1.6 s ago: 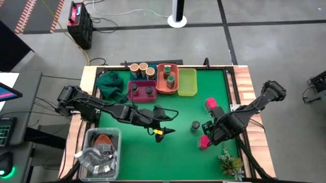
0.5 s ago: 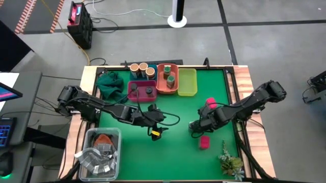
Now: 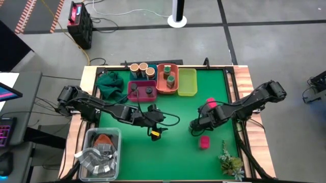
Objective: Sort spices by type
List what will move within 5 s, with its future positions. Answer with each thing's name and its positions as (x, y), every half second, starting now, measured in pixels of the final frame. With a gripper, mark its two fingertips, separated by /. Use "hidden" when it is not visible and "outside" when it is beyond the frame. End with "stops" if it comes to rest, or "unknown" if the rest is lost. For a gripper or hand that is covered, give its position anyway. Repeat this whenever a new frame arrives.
black-capped jar of green spice: (194, 127) (192, 127) (191, 128) (190, 128) (190, 129) (190, 129) (190, 129) hidden (182, 126) (174, 122) (167, 119)
robot's left gripper: (166, 118)/(168, 129) (167, 120)/(168, 130) (167, 120)/(168, 130) (167, 119)/(168, 129) (167, 117)/(168, 127) (166, 117)/(168, 127) (166, 117)/(168, 126) (166, 118)/(167, 127) (163, 118)/(164, 128) (152, 101)/(154, 111) (159, 113)/(160, 123)
robot's right gripper: (198, 123)/(205, 120) (195, 130)/(202, 125) (189, 133)/(195, 127) (190, 128)/(195, 121) (186, 126)/(190, 118) (186, 128)/(190, 120) (189, 132)/(192, 123) (186, 134)/(189, 127) (183, 133)/(186, 127) (174, 126)/(176, 118) (166, 118)/(168, 110)

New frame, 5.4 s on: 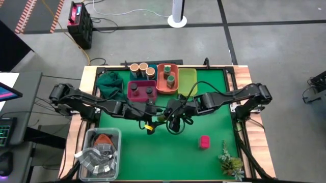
black-capped jar of green spice: (163, 118) (163, 118) (163, 114) (161, 117) (159, 121) (158, 124) (158, 124) (157, 125) (155, 124) (147, 109) (144, 101)
robot's left gripper: (165, 112)/(166, 122) (167, 111)/(168, 119) (166, 111)/(167, 117) (160, 115)/(161, 120) (159, 119)/(159, 124) (159, 122)/(160, 128) (159, 122)/(159, 128) (160, 121)/(161, 128) (158, 119)/(159, 125) (147, 106)/(149, 112) (143, 98)/(145, 103)
robot's right gripper: (165, 118)/(167, 111) (166, 118)/(168, 111) (166, 117)/(171, 108) (178, 117)/(183, 107) (167, 125)/(172, 115) (160, 119)/(167, 111) (158, 122)/(164, 113) (157, 122)/(163, 113) (159, 122)/(165, 113) (163, 115)/(170, 106) (164, 116)/(171, 108)

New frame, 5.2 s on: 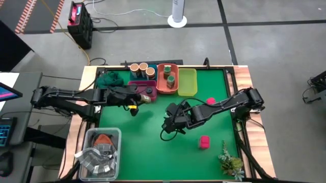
black-capped jar of green spice: (144, 99) (141, 91) (139, 92) (139, 92) (140, 93) (140, 93) (141, 93) hidden hidden (141, 94) (141, 94)
robot's left gripper: (142, 96)/(145, 101) (139, 89)/(143, 93) (137, 88)/(141, 93) (138, 89)/(141, 94) (140, 88)/(144, 93) (140, 90)/(144, 96) (141, 83)/(145, 91) (149, 83)/(153, 91) (154, 97)/(157, 106) (148, 92)/(152, 101) (144, 90)/(148, 100)
robot's right gripper: (164, 117)/(171, 109) (164, 117)/(171, 109) (164, 114)/(171, 106) (168, 106)/(176, 98) (171, 102)/(178, 94) (175, 103)/(182, 95) (183, 99)/(191, 92) (193, 98)/(201, 91) (206, 103)/(215, 97) (206, 105)/(217, 99) (205, 107)/(215, 103)

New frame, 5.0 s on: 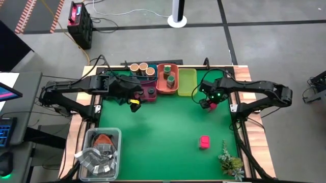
red-lidded spice tin: (210, 105) (209, 106) (202, 96) (190, 81) (188, 77) (187, 79) stops
robot's left gripper: (144, 90)/(148, 100) (148, 85)/(151, 94) (152, 97)/(156, 105) (153, 94)/(157, 102) (149, 93)/(152, 101) (148, 89)/(152, 98) (148, 90)/(152, 98) (148, 91)/(152, 98) (149, 100)/(152, 106) (150, 104)/(152, 110) (150, 105)/(152, 111)
robot's right gripper: (205, 107)/(215, 103) (206, 107)/(212, 104) (199, 97)/(205, 94) (188, 80)/(193, 74) (188, 76)/(190, 69) (189, 80)/(191, 71) (192, 76)/(195, 65) (187, 94)/(196, 85) (198, 121)/(210, 115) (199, 135)/(212, 132) (197, 144)/(210, 143)

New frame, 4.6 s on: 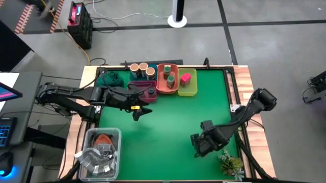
red-lidded spice tin: hidden (204, 142) (203, 138) (199, 117) (196, 96) (191, 90) (187, 82) (186, 83) (185, 85) stops
robot's left gripper: (150, 104)/(152, 110) (150, 105)/(152, 111) (149, 105)/(152, 111) (147, 99)/(149, 105) (148, 98)/(150, 106) (147, 85)/(150, 93) (144, 77)/(148, 83) (142, 74)/(147, 79) (141, 71)/(146, 76) (140, 73)/(145, 78) (140, 73)/(145, 79)
robot's right gripper: (198, 138)/(211, 135) (197, 144)/(210, 143) (198, 144)/(207, 142) (196, 125)/(203, 120) (195, 98)/(199, 91) (191, 88)/(191, 80) (187, 82)/(188, 74) (185, 83)/(186, 76) (184, 86)/(185, 79) (183, 92)/(184, 85) (188, 91)/(191, 82)

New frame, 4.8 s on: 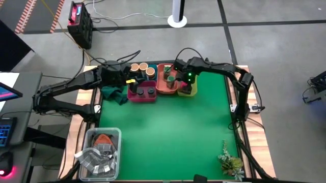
robot's left gripper: (140, 73)/(145, 79) (138, 75)/(143, 80) (137, 78)/(142, 83) (128, 89)/(131, 92) (127, 93)/(129, 97) (129, 97)/(130, 99) stops
robot's right gripper: (185, 91)/(188, 83) (188, 86)/(191, 75) (187, 67)/(193, 61) (204, 63)/(209, 64) (210, 67)/(213, 69) (210, 79)/(211, 80) (213, 79)/(213, 79) (211, 83)/(212, 83) (210, 86)/(212, 87) stops

